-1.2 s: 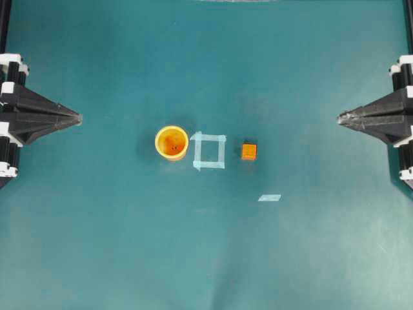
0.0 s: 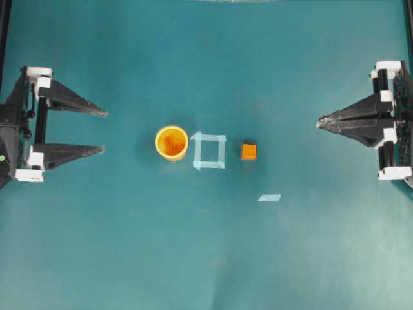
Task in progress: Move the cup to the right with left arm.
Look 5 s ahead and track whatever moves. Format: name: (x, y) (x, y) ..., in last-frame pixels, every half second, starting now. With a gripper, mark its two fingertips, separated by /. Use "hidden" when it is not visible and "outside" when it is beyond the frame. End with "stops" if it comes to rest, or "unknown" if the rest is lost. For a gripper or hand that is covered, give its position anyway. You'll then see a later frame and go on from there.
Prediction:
orange cup: (172, 143) (172, 143) (172, 143) (172, 143) (173, 144) (177, 144) (182, 143) (184, 139) (204, 134) (227, 129) (259, 127)
left gripper: (107, 114)/(104, 149) (129, 123)/(128, 156) (149, 130)/(150, 160) (159, 129)/(160, 158) (167, 128)/(169, 160) (177, 128)/(180, 162) (183, 127)/(186, 161) (184, 122)/(187, 156) (203, 117)/(207, 152) (226, 111)/(231, 148) (258, 110)/(262, 146)
right gripper: (316, 121)/(316, 125) (316, 120)/(316, 125) (316, 119)/(316, 123) (317, 117)/(317, 122) (318, 116)/(318, 121) (318, 116)/(318, 121) (318, 115)/(318, 120) (318, 115)/(318, 120) (318, 113)/(318, 118) (320, 111)/(320, 116) (321, 110)/(321, 115)

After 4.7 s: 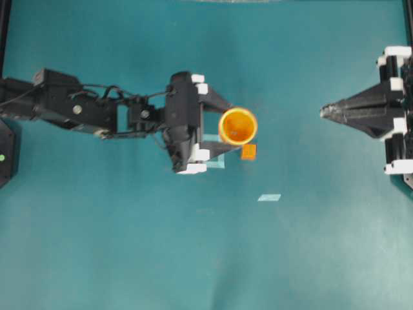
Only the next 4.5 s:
orange cup: (237, 127) (275, 128) (306, 130) (322, 132) (329, 132) stops
left gripper: (236, 109)/(241, 146) (274, 111)/(278, 147) (305, 113)/(309, 149) (321, 114)/(325, 151) (327, 115)/(332, 151) stops

